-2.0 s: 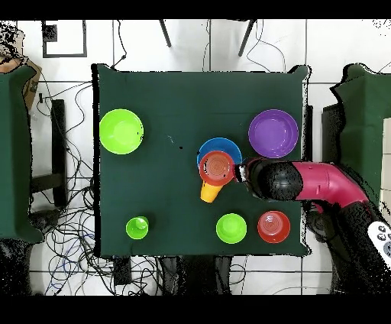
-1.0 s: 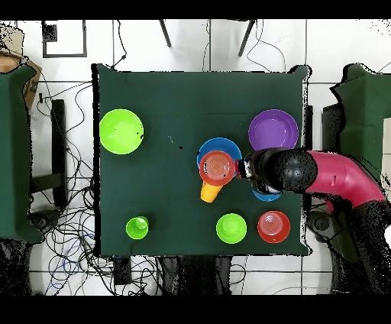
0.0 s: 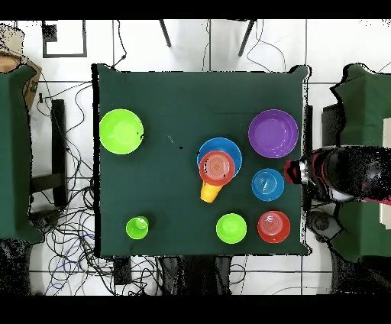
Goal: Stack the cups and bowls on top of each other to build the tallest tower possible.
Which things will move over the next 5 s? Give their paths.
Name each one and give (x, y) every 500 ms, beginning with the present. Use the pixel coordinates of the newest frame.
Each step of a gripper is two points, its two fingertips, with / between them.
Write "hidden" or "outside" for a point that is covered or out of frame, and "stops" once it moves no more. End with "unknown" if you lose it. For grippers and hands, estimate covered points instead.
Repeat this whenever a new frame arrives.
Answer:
gripper: (292, 170)/(306, 168) (290, 172)/(304, 169) (289, 174)/(303, 172) (297, 204)/(312, 202) (296, 234)/(310, 233) (277, 242)/(291, 239) (266, 248)/(279, 244) (259, 256)/(272, 251) (253, 263)/(264, 256) (241, 274)/(251, 268) (231, 286)/(241, 280)

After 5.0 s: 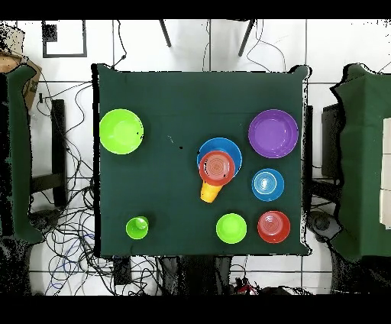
gripper: (231, 286)/(241, 280) (229, 286)/(240, 280) (226, 283)/(237, 278) (217, 276)/(229, 274) (217, 273)/(228, 271) (214, 271)/(226, 269) (213, 268)/(225, 265) (218, 254)/(230, 253) (222, 234)/(235, 235) (227, 215)/(240, 218) (224, 210)/(237, 212)

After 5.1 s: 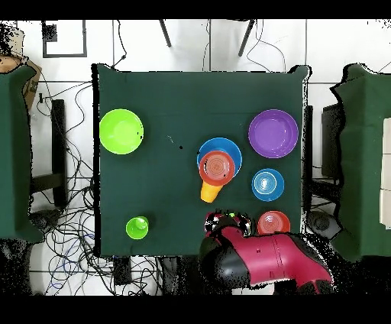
gripper: (224, 209)/(237, 212) (216, 208)/(230, 210) (198, 209)/(211, 210) (177, 222)/(190, 222) (166, 235)/(179, 234) (163, 237)/(175, 237) (154, 237)/(166, 238) (143, 233)/(155, 234) (138, 225)/(150, 225) (138, 212)/(150, 213) (136, 203)/(149, 204)

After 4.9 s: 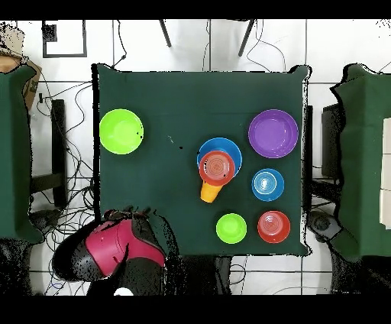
gripper: (137, 206)/(149, 207) (139, 200)/(152, 202) (147, 204)/(159, 206) (155, 208)/(166, 209) (157, 208)/(169, 210) (158, 205)/(169, 207) (153, 202)/(165, 204) (143, 199)/(155, 202) (138, 199)/(150, 201) (138, 203)/(150, 204) (135, 207)/(147, 208)

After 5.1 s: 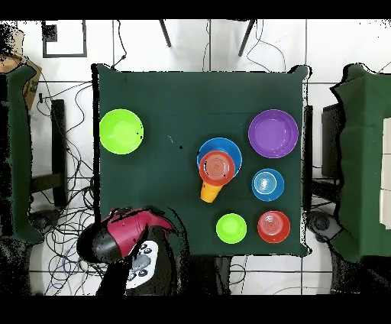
gripper: (135, 206)/(146, 208) (132, 202)/(144, 203) (134, 201)/(146, 202) (137, 204)/(149, 206) (131, 208)/(142, 210) (126, 209)/(137, 211) (131, 209)/(143, 212) (140, 217)/(151, 220) (140, 221)/(150, 224) stops

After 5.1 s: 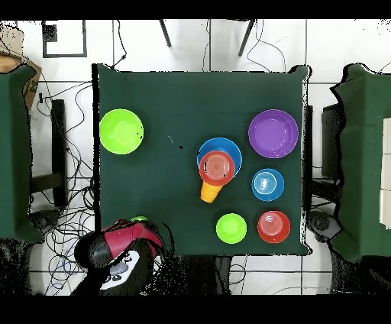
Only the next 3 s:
small green cup: (137, 227) (138, 226) (139, 225) (140, 221) (142, 219) stops
gripper: (141, 220)/(152, 223) (145, 219)/(156, 222) (148, 218)/(158, 222) (151, 220)/(161, 223) (153, 222)/(163, 225) stops

